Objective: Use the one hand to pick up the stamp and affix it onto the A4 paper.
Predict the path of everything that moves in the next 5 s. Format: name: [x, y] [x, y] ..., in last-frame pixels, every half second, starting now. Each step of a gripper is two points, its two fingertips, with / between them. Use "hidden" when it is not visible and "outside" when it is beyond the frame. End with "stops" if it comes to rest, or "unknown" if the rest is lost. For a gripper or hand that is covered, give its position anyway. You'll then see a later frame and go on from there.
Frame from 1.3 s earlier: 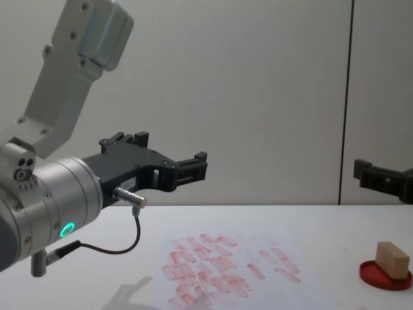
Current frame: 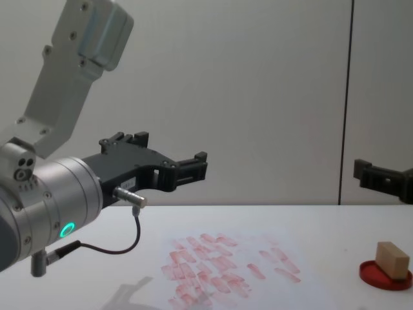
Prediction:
wooden block stamp: [392, 260] [392, 260] [392, 260] [392, 260] [392, 260] [393, 260] [395, 261] [396, 260] [395, 250] [366, 211] [332, 233]
robot's right gripper: [360, 161]/outside [365, 168]/outside [383, 194]/outside [384, 218]/outside [379, 237]/outside [381, 244]/[409, 241] [388, 247]/[400, 246] [391, 257]/[403, 255] [391, 248]/[403, 246] [363, 191]/[375, 188] [325, 212]/[337, 209]

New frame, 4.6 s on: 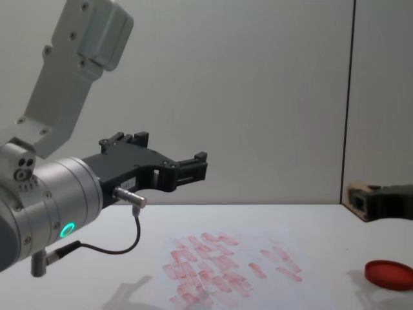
wooden block stamp: [359, 201] [326, 241] [303, 271] [291, 273] [290, 274] [294, 267] [304, 223] [342, 179] [385, 207] [404, 232] [394, 245]
white paper with red marks: [241, 273] [240, 273] [237, 273] [228, 275] [228, 276] [231, 269] [232, 268] [232, 272] stops
robot's right gripper: [355, 187]/[368, 185] [318, 223]/[330, 221] [295, 257]/[307, 255] [282, 263]/[294, 261] [282, 275]/[295, 273] [285, 268]/[298, 266] [291, 215]/[304, 213] [335, 163]/[349, 161] [396, 194]/[410, 193] [399, 226]/[412, 225] [384, 238]/[397, 237]

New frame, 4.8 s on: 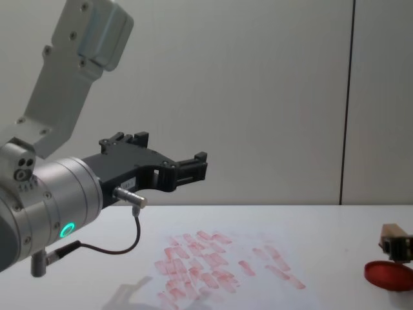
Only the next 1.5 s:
wooden block stamp: [396, 243] [393, 249] [390, 255] [388, 259]
robot's right gripper: [388, 234]/[401, 233] [375, 244]/[403, 242] [373, 225]/outside [397, 194]/outside

